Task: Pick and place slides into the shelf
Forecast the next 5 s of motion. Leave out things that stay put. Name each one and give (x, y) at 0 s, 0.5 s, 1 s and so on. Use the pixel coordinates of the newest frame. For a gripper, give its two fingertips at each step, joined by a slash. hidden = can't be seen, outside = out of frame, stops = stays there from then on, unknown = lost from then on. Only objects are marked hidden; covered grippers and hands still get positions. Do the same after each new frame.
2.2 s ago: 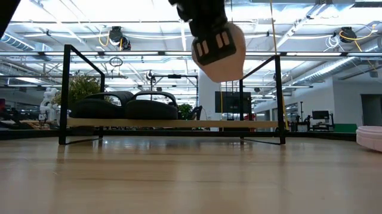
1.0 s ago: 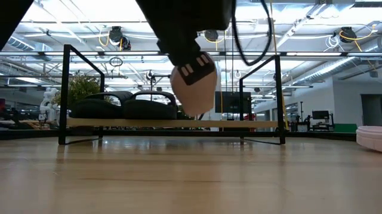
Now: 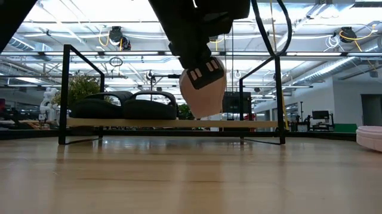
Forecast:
pink slide sandal: (203, 87) (203, 92) (203, 88) (202, 88) (197, 90) (194, 93) (192, 97) (200, 102) (199, 102) stops
robot's left gripper: (199, 66)/(199, 66) (198, 74)/(198, 74) (196, 69)/(196, 69) (197, 63)/(197, 63) (194, 66)/(194, 66) (188, 70)/(188, 70) (195, 81)/(195, 81) (199, 85)/(199, 85) (197, 86)/(197, 86) (197, 90)/(197, 90) (196, 94)/(196, 94)

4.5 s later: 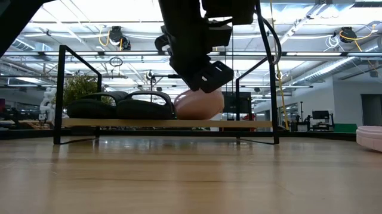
robot's left gripper: (197, 90)/(197, 90) (196, 94)/(196, 94) (194, 95)/(197, 98) (192, 95)/(199, 100) (195, 93)/(206, 101) (196, 86)/(211, 98) (190, 15)/(205, 13) outside outside outside outside

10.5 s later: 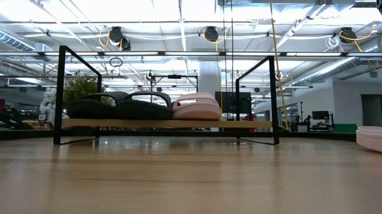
robot's right gripper: outside outside outside outside (355, 29)/(348, 47) outside outside outside outside outside outside

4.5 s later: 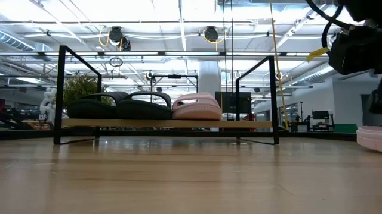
pink slide sandal: (373, 139) (373, 139) (368, 95) (360, 50) (346, 37) (331, 25) (315, 21) (298, 18) (285, 15) (275, 12) (276, 8)

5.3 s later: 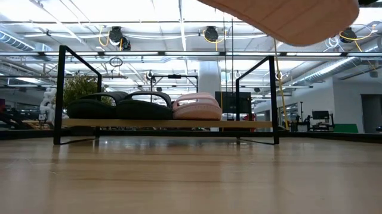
pink slide sandal: (281, 5) (258, 3) (235, 2) (217, 4) (215, 18) (215, 31) (223, 46) (228, 54) (224, 52) (218, 51) (212, 50)
robot's left gripper: outside outside outside outside outside (209, 19)/(209, 19) (213, 37)/(213, 37) (219, 39)/(219, 39) (217, 37)/(217, 37) (214, 38)/(214, 38) (211, 31)/(211, 31)

